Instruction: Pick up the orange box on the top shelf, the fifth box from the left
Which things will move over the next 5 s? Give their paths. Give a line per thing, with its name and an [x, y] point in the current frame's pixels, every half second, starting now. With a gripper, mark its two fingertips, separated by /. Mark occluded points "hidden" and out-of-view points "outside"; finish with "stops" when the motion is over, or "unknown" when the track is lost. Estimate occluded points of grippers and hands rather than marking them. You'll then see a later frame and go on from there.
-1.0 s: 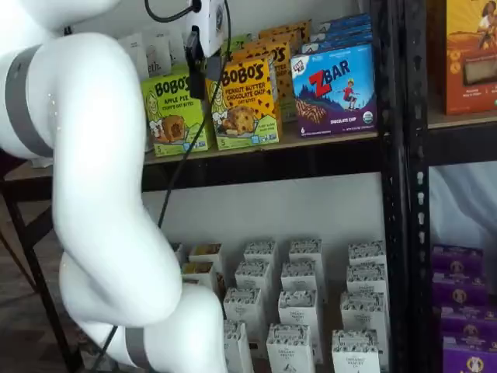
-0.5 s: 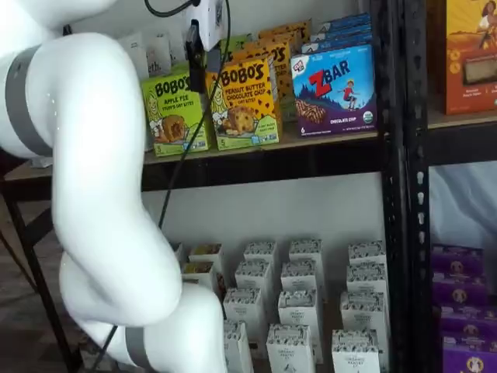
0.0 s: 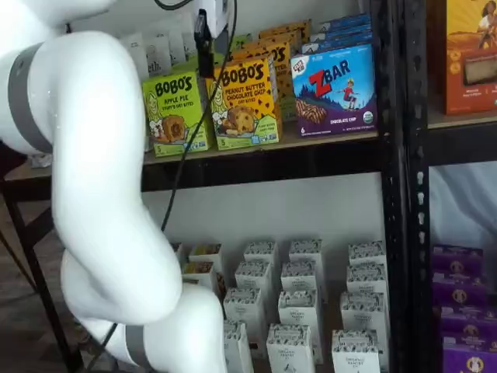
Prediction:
gripper: [209, 74]/[222, 51] [230, 66]/[241, 43] [244, 72]/[253, 51] [249, 82]/[258, 62] [251, 88]/[260, 71] [250, 89]/[258, 74] [251, 87]/[257, 76] [251, 87]/[257, 76] [251, 85]/[256, 76] [251, 84]/[254, 78] [250, 81]/[252, 77]

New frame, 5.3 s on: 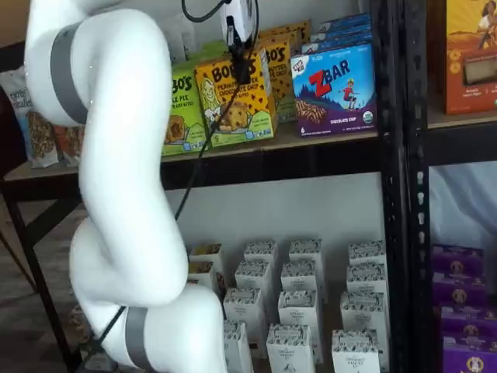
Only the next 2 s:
orange Bobo's peanut butter chocolate chip box: [236, 98] [224, 95] [217, 100] [213, 112] [208, 124]
gripper: [247, 77]/[249, 74] [234, 75]/[236, 71] [226, 80]/[229, 76] [221, 90]/[224, 86] [217, 102]/[220, 98]

